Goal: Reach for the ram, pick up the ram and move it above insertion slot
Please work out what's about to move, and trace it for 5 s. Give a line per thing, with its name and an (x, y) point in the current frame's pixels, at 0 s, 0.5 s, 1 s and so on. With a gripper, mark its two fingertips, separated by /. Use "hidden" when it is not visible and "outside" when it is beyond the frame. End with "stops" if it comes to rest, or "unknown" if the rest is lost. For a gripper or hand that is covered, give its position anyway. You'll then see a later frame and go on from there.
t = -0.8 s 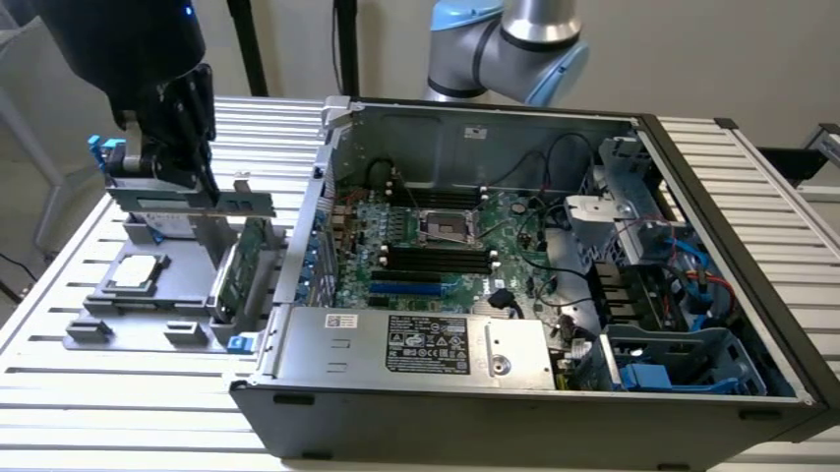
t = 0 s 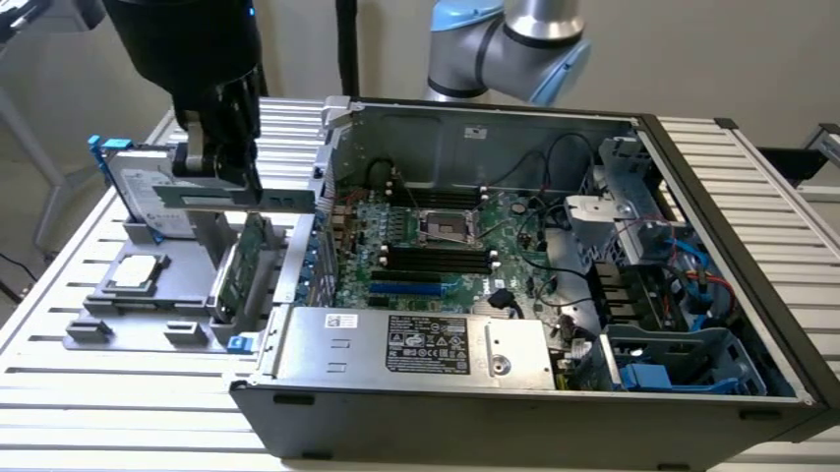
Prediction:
green RAM stick: (235, 199) (262, 198) (290, 197) (318, 195) (345, 194) (370, 193) (388, 190) (401, 184) (408, 171) (414, 158) (423, 151)
gripper: (267, 200)/(266, 203) (295, 197)/(294, 200) (322, 196)/(322, 199) (348, 196)/(348, 199) (375, 196)/(375, 199) (399, 196)/(399, 199) (417, 193)/(417, 195) (428, 186)/(428, 189) (433, 173)/(433, 176) (437, 161)/(438, 163) (444, 153)/(444, 155)

